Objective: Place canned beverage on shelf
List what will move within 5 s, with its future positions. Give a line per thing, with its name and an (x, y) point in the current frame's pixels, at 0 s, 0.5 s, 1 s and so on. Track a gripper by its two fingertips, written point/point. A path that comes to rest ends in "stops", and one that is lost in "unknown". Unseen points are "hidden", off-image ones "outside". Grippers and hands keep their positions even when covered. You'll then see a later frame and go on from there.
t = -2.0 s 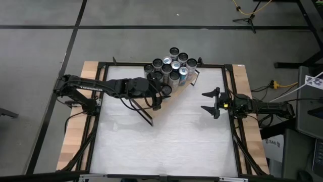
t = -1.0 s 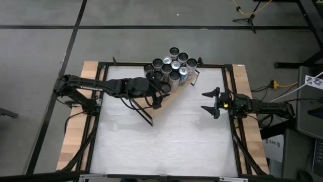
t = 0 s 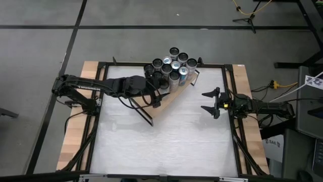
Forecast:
robot's left gripper: (167, 80)/(170, 92) (168, 81)/(170, 95) (161, 91)/(164, 105) (157, 97)/(161, 109) (157, 91)/(165, 100) (159, 88)/(167, 96) (160, 87)/(169, 94) (159, 85)/(168, 93) (159, 87)/(168, 95) (161, 88)/(170, 97) (164, 82)/(173, 93)

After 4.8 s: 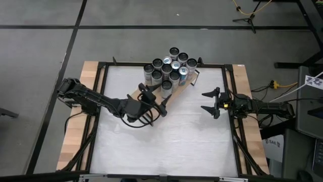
silver can with black lid: (167, 89) (167, 89) (167, 89) (167, 89) (167, 90) (166, 92) (164, 96) (162, 99) stops
robot's left gripper: (162, 84)/(171, 94) (168, 78)/(176, 90) (168, 78)/(174, 89) (167, 78)/(172, 89) (167, 79)/(171, 90) (168, 82)/(171, 91) (165, 88)/(166, 98) (163, 92)/(162, 101) (164, 92)/(160, 102) (164, 89)/(160, 100) (164, 89)/(160, 100)

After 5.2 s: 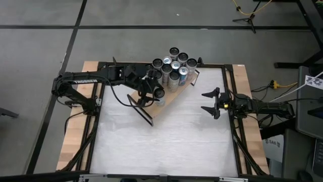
robot's left gripper: (164, 89)/(160, 100) (163, 88)/(160, 98) (163, 83)/(160, 98) (163, 82)/(159, 98) (154, 97)/(150, 114) (147, 98)/(154, 113) (153, 100)/(162, 112) (149, 100)/(158, 110) (151, 101)/(158, 107) (153, 97)/(159, 102) (154, 94)/(160, 99)

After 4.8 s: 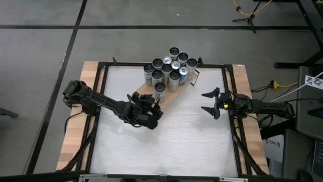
silver can with black lid: (160, 92) (161, 90) (162, 90) (162, 89) (163, 88) (163, 87) (164, 87) (165, 86) stops
robot's left gripper: (153, 95)/(159, 100) (155, 94)/(161, 99) (151, 95)/(158, 100) (151, 90)/(157, 95) (151, 88)/(158, 93) (151, 91)/(157, 96) (153, 92)/(159, 97) (156, 88)/(162, 93) (155, 90)/(162, 95) (158, 94)/(161, 98) (163, 93)/(164, 93)

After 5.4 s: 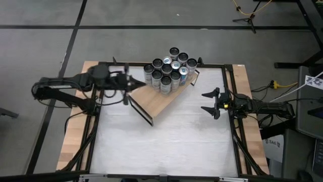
robot's left gripper: (148, 84)/(148, 84) (126, 89)/(126, 89) (122, 92)/(122, 92) (126, 96)/(126, 96) (128, 101)/(128, 101) stops

